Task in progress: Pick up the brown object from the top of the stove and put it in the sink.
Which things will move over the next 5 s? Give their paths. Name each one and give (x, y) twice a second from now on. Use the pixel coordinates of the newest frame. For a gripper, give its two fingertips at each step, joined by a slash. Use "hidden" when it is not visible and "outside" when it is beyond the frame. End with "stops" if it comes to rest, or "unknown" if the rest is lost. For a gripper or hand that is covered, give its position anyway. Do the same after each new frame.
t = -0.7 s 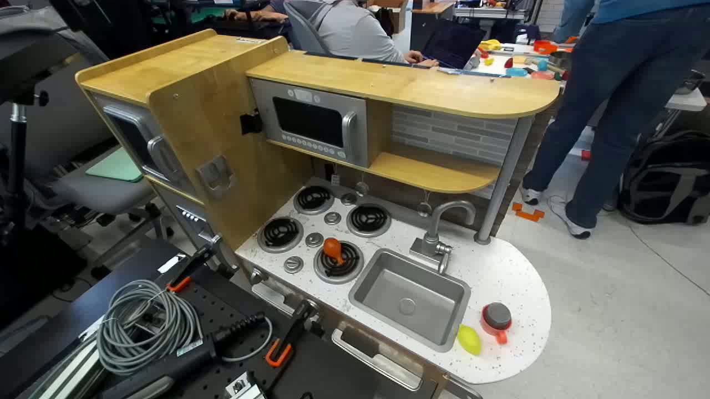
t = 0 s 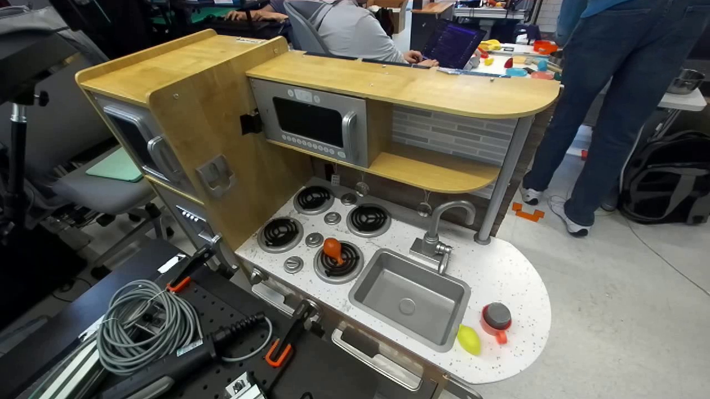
gripper: (102, 26)/(84, 28) (102, 26)/(84, 28) (102, 26)/(84, 28) (139, 42)/(118, 41) (229, 109)/(194, 99) (298, 180)/(259, 165) (314, 246)/(279, 231) (334, 272)/(301, 259) (347, 267)/(317, 256) (344, 250)/(317, 242) (348, 253)/(320, 245)

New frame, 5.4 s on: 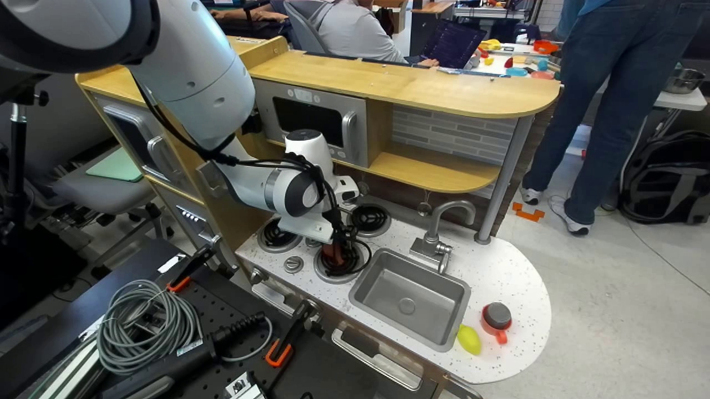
brown toy chicken drumstick: (333, 250) (330, 252) (359, 264) (383, 298) (402, 323) (407, 310) (414, 314) (416, 315) (419, 320) (424, 326) (427, 331)
gripper: (345, 251)/(327, 246) (339, 251)/(331, 248) (368, 267)/(365, 265) (408, 308)/(405, 305) (418, 328)/(415, 326) (421, 314)/(419, 312) (427, 323)/(425, 321) (430, 317)/(428, 315) (429, 327)/(423, 321) (439, 326)/(418, 307) (426, 303)/(399, 280)

